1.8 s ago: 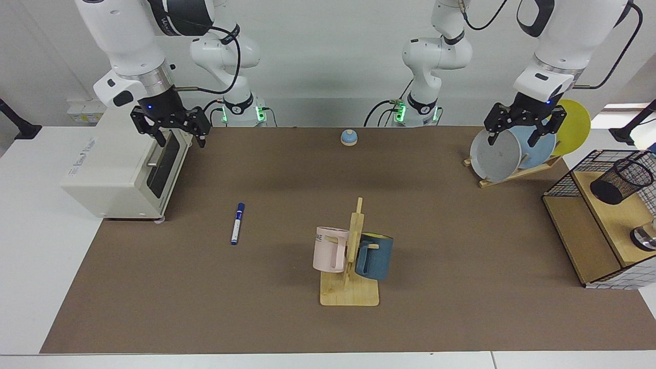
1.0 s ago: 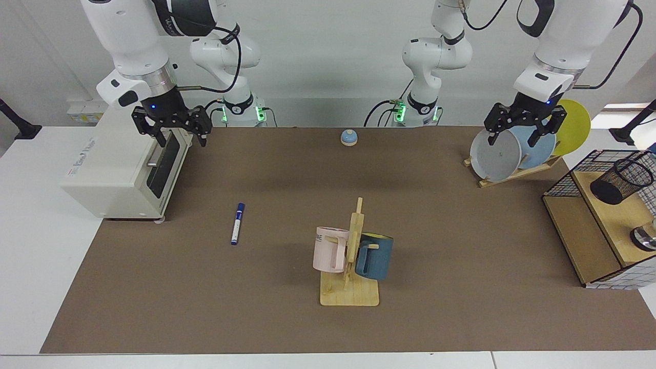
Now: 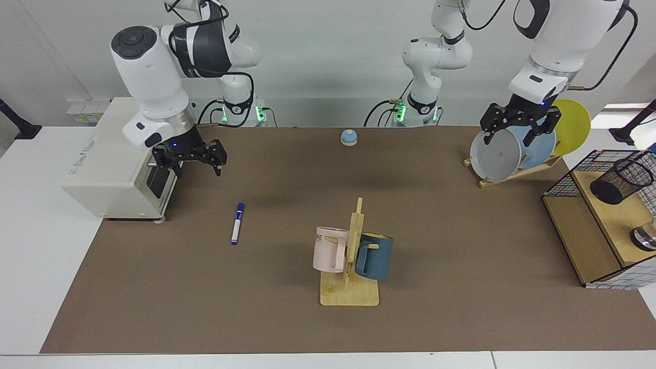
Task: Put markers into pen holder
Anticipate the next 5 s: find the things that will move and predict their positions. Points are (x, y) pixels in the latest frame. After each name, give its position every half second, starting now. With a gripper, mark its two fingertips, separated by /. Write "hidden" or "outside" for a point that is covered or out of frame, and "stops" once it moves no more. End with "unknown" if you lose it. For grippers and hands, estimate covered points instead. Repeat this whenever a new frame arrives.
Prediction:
blue and white marker: (237, 223) (237, 223) (237, 223) (237, 223) (236, 223) (235, 223) (234, 223) (246, 190) (266, 168) (302, 153) (325, 143)
robot's left gripper: (486, 143)/(523, 144) (481, 143)/(517, 145) (479, 144)/(515, 146) (478, 146)/(513, 147) (478, 146)/(513, 147) (478, 146)/(513, 148) (480, 141)/(516, 143) (471, 138)/(508, 142) (446, 132)/(481, 148) (411, 121)/(438, 144) (379, 113)/(399, 138)
robot's right gripper: (186, 180)/(222, 178) (207, 214)/(239, 211) (213, 232)/(243, 230) (218, 237)/(242, 236) (224, 239)/(240, 239) (229, 240)/(234, 240) (222, 229)/(227, 229) (231, 199)/(236, 200) (270, 175)/(275, 177) (299, 163)/(303, 166) (320, 152)/(323, 155)

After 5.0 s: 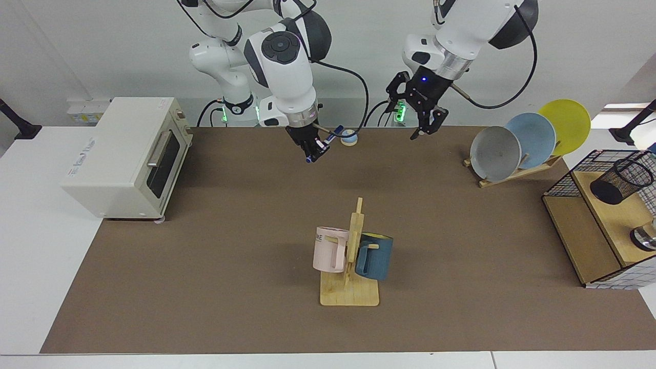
blue and white marker: (325, 144) (339, 139) (342, 137) (343, 137) (343, 137) (344, 136) (349, 141) (382, 150) (449, 157) (533, 159) (603, 153)
robot's left gripper: (379, 113)/(399, 138) (353, 111)/(369, 137) (348, 116)/(363, 141) (348, 128)/(352, 136) (350, 131)/(353, 137) (350, 132)/(353, 137) (365, 139)/(368, 143) (406, 145)/(410, 149) (482, 150)/(486, 154) (549, 147)/(552, 152) (630, 136)/(634, 142)
robot's right gripper: (319, 152)/(323, 155) (324, 152)/(328, 155) (327, 150)/(330, 153) (327, 150)/(330, 153) (326, 149)/(331, 153) (305, 146)/(329, 160) (231, 165)/(262, 172) (187, 171)/(221, 175) (175, 169)/(210, 172) (168, 164)/(203, 168) (168, 164)/(203, 168)

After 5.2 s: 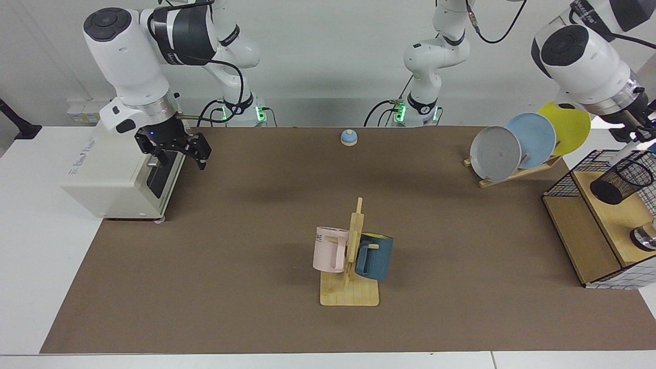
blue and white marker: (627, 150) (645, 150) (646, 153) (633, 164) (629, 178) stops
robot's left gripper: outside outside outside outside (651, 154)/(655, 168) outside (634, 136)/outside (553, 161)/(595, 173) (497, 173)/(534, 174) (474, 174)/(507, 170) (468, 164)/(501, 159)

